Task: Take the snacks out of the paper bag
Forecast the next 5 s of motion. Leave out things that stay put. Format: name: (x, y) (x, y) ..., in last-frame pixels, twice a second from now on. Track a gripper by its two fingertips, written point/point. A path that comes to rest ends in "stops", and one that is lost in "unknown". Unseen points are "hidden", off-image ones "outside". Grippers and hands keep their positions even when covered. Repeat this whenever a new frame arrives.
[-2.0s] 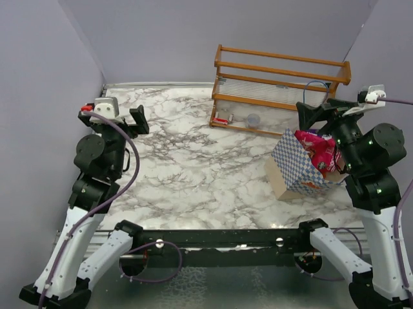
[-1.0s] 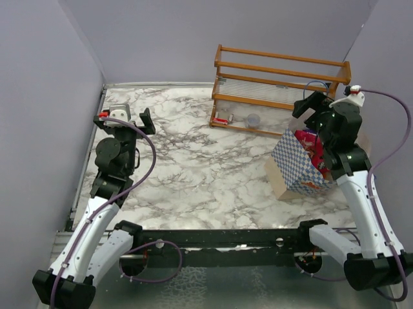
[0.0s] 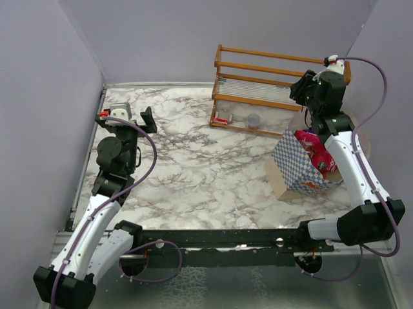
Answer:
blue checkered paper bag: (313, 158) (305, 157) (286, 155) (255, 156) (234, 153) (234, 153) (234, 153) (230, 153) (224, 154) stops
pink snack bag: (319, 151) (305, 150) (280, 147) (251, 146) (227, 144) (227, 144) (227, 144) (225, 145) (216, 151) (215, 153) (214, 154)
purple snack bag: (316, 134) (292, 135) (258, 143) (230, 143) (207, 145) (207, 145) (207, 145) (205, 147) (199, 152) (197, 152) (196, 153)
robot's left gripper: (121, 108)/(149, 107) (121, 108)/(149, 107) (131, 108)/(157, 103) (142, 111)/(164, 103) (138, 108)/(160, 100) (146, 94)/(168, 90) (187, 84)/(204, 82) (222, 95)/(239, 98) (211, 121)/(233, 125) (205, 123)/(224, 124) (203, 129)/(222, 130)
robot's right gripper: (293, 86)/(300, 88) (253, 103)/(254, 103) (221, 132)/(222, 131) (193, 126)/(194, 125) (183, 125)/(194, 116) (256, 113)/(282, 107) (269, 132)/(292, 136) (273, 122)/(274, 122) (249, 128)/(250, 127) stops

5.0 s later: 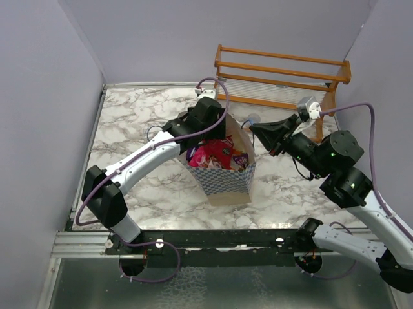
blue checkered paper bag: (221, 156) (222, 155) (222, 154) (219, 153) (223, 154) (227, 154) stops
pink snack bag: (214, 154) (214, 154) (215, 151) (210, 142) (206, 129) (188, 86) (153, 64) (133, 102) (132, 103) (123, 107) (125, 113)
purple snack bag: (196, 153) (196, 153) (197, 151) (197, 147) (214, 153) stops
robot's left gripper: (203, 129)/(222, 130) (198, 132)/(218, 132) (211, 128)/(218, 129) (215, 119)/(216, 119) (211, 100)/(212, 100) (187, 48)/(187, 48) (148, 28)/(149, 28) (118, 71)/(119, 71) (132, 81)/(132, 81) (110, 87)/(115, 79) (103, 90)/(113, 77)
robot's right gripper: (251, 125)/(252, 124) (252, 126)/(253, 125) (252, 126)/(253, 125) (253, 124)/(254, 124) (260, 126)/(261, 125) (270, 128)/(271, 127) (274, 128)/(275, 128) (273, 128)/(274, 128) (273, 128)/(274, 128) (269, 128)/(270, 128) (266, 129)/(267, 128)

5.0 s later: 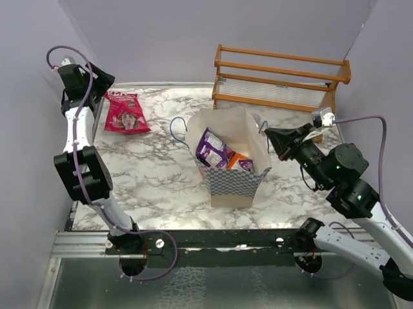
blue checkered paper bag: (230, 154) (228, 154) (228, 154) (233, 154) (233, 154) (233, 154) (233, 155) (231, 158) (216, 165) (212, 175) (212, 174)
small brown-purple candy packet: (246, 165) (245, 165) (246, 165) (247, 165) (247, 165) (247, 165) (247, 165) hidden (239, 147) (220, 154) (219, 154)
purple snack bag: (214, 150) (213, 151) (213, 151) (216, 150) (216, 150) (216, 150) (217, 150) (225, 149) (208, 165) (196, 185) (196, 185)
robot's left gripper: (103, 90)/(113, 77) (144, 97)/(160, 90) (151, 78)/(168, 76) (170, 89)/(184, 89) (202, 99)/(215, 101) (219, 101)/(234, 106) (221, 105)/(237, 110) (219, 106)/(235, 111) (205, 128)/(220, 133) (195, 153)/(205, 157) (209, 156)/(217, 161)
robot's right gripper: (266, 129)/(267, 128) (268, 129)/(269, 128) (264, 125)/(266, 124) (270, 131)/(289, 128) (290, 124)/(313, 124) (267, 137)/(280, 137) (269, 123)/(270, 123) (254, 94)/(255, 93) (216, 110)/(217, 109) (207, 115)/(208, 115) (209, 113)/(209, 112)

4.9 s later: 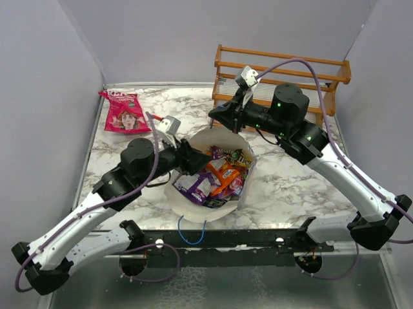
blue checkered paper bag: (212, 174) (213, 174) (216, 173) (216, 172) (218, 174) (221, 174) (230, 167) (246, 158) (235, 153) (241, 163) (264, 178)
small brown-purple candy packet: (219, 154) hidden hidden hidden hidden (228, 154) (218, 146) (198, 132) (188, 125) (187, 113) (187, 108)
purple snack bag: (196, 185) (197, 184) (203, 179) (205, 179) (208, 184) (207, 185) (217, 170) (238, 149) (226, 146) (223, 165) (252, 175)
robot's left gripper: (204, 153)/(212, 157) (227, 174)/(234, 179) (225, 164)/(235, 168) (230, 155)/(244, 163) (233, 154)/(235, 155) (226, 155)/(226, 156) (222, 160)/(222, 161) (194, 134)/(194, 134) (192, 135)/(192, 135) (191, 122)/(191, 122) (185, 114)/(185, 114)
robot's right gripper: (208, 113)/(209, 113) (210, 112)/(210, 111) (212, 111)/(213, 111) (213, 112)/(213, 112) (215, 115)/(215, 114) (220, 113)/(220, 112) (243, 102)/(244, 102) (265, 94)/(266, 94) (259, 93)/(260, 93) (266, 97)/(268, 96) (274, 107)/(275, 106)

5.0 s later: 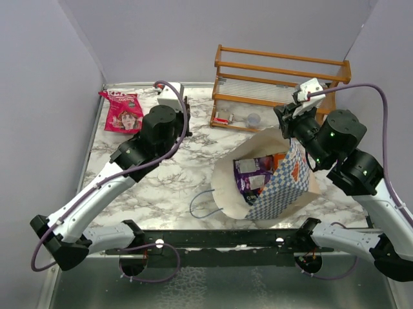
blue checkered paper bag: (265, 178) (250, 177) (250, 177) (249, 178) (248, 173) (247, 168) stops
small brown-purple candy packet: (187, 108) hidden hidden (129, 155) stops
purple snack bag: (253, 174) (237, 176) (237, 176) (237, 176) (235, 173) (234, 169) (233, 169) (233, 169) (234, 168) (237, 167) (236, 171)
robot's left gripper: (188, 114)/(188, 114) (148, 133)/(148, 133) (132, 146)/(137, 144) (139, 127)/(154, 124) (180, 134)/(191, 134) (220, 176)/(234, 176) (214, 178)/(227, 175) (212, 179)/(224, 176) (215, 179)/(229, 176) (225, 172)/(226, 172) (230, 162)/(230, 162)
robot's right gripper: (274, 106)/(275, 106) (266, 108)/(267, 108) (263, 110)/(264, 109) (259, 109)/(260, 108) (253, 99)/(254, 99) (253, 97)/(254, 96) (254, 97)/(255, 96) (252, 99)/(254, 98) (251, 100)/(252, 99) (252, 102)/(254, 101) (258, 107)/(259, 106)

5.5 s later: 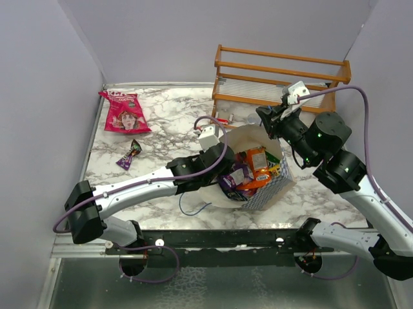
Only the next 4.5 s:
purple snack bag: (234, 175) (235, 175) (235, 174) (236, 172) (237, 164) (237, 146) (223, 122) (198, 103) (145, 125) (135, 147)
robot's left gripper: (231, 162)/(231, 162) (215, 177)/(229, 173) (209, 182)/(229, 175) (217, 175)/(232, 170) (225, 167)/(226, 167) (234, 147)/(235, 147) (220, 121)/(221, 122) (191, 102)/(193, 102) (133, 110)/(134, 110) (133, 138)/(134, 138)
robot's right gripper: (257, 108)/(258, 107) (256, 108)/(258, 107) (254, 108)/(256, 107) (253, 108)/(254, 107) (252, 108)/(254, 107) (254, 109)/(255, 108) (266, 106)/(267, 106) (274, 109)/(276, 108) (271, 107)/(272, 107) (265, 108)/(266, 108)

